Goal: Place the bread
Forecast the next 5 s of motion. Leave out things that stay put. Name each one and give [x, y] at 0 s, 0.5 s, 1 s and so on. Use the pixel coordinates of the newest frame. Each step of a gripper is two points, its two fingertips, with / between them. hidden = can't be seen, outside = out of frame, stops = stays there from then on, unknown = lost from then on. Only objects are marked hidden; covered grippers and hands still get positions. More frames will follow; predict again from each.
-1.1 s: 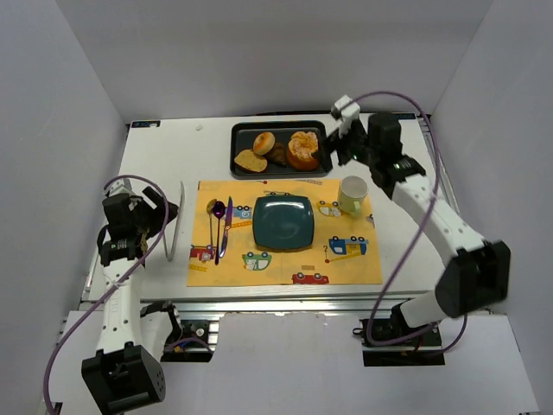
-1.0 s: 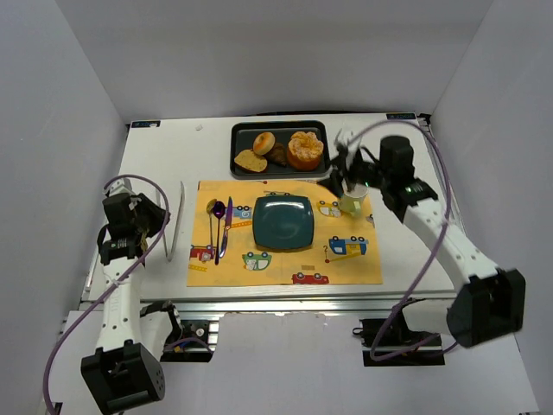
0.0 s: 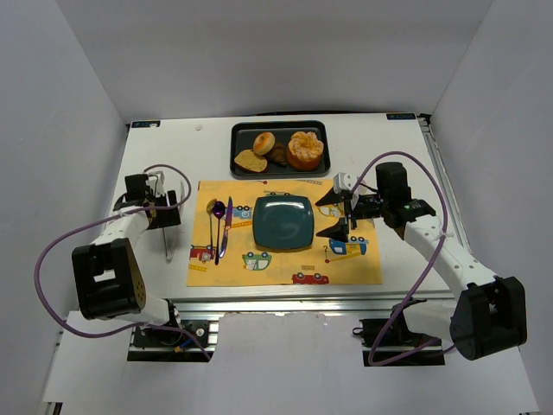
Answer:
metal tongs: [171, 220] [188, 205] [207, 188] [227, 170] [249, 162] [255, 164] [261, 152] [257, 148] stops
robot's left gripper: [159, 225]/[179, 221] [165, 232]/[183, 230] [175, 226]/[179, 226] [185, 204]/[187, 204] [241, 181]/[242, 180] [251, 173]/[258, 172] [254, 166]/[262, 167] [253, 152]/[262, 154] [252, 156]/[261, 159] [250, 153]/[260, 156] [250, 152]/[259, 155]
robot's right gripper: [315, 233]/[315, 204] [316, 232]/[317, 203] [318, 229]/[320, 201] [321, 225]/[325, 197] [325, 222]/[329, 194] stops

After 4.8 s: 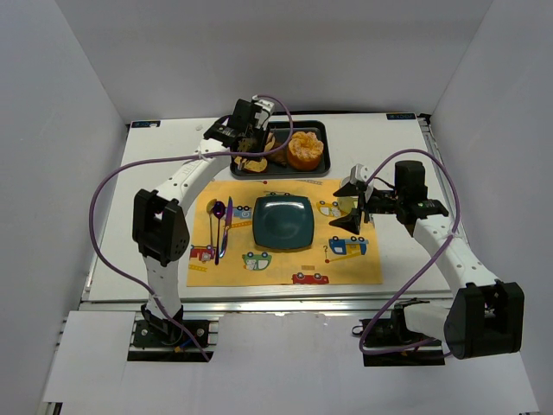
round golden bagel: [264, 143] [264, 143] [264, 143] [264, 143] [261, 143] [258, 157] [278, 196] [286, 209] [291, 215] stops
metal tongs: [256, 148] [256, 149] [256, 153] [255, 155] [253, 152] [245, 170] [257, 211] [262, 228] [266, 233] [265, 214] [201, 210]
robot's left gripper: [249, 152]/[259, 155] [249, 154]/[259, 157] [249, 160]/[259, 164] [251, 163]/[255, 165] [249, 155]/[254, 157] [243, 193]/[247, 194] [257, 227]/[261, 228] [259, 239]/[265, 241] [262, 239]/[268, 241] [252, 209]/[255, 209] [183, 224]/[185, 223]

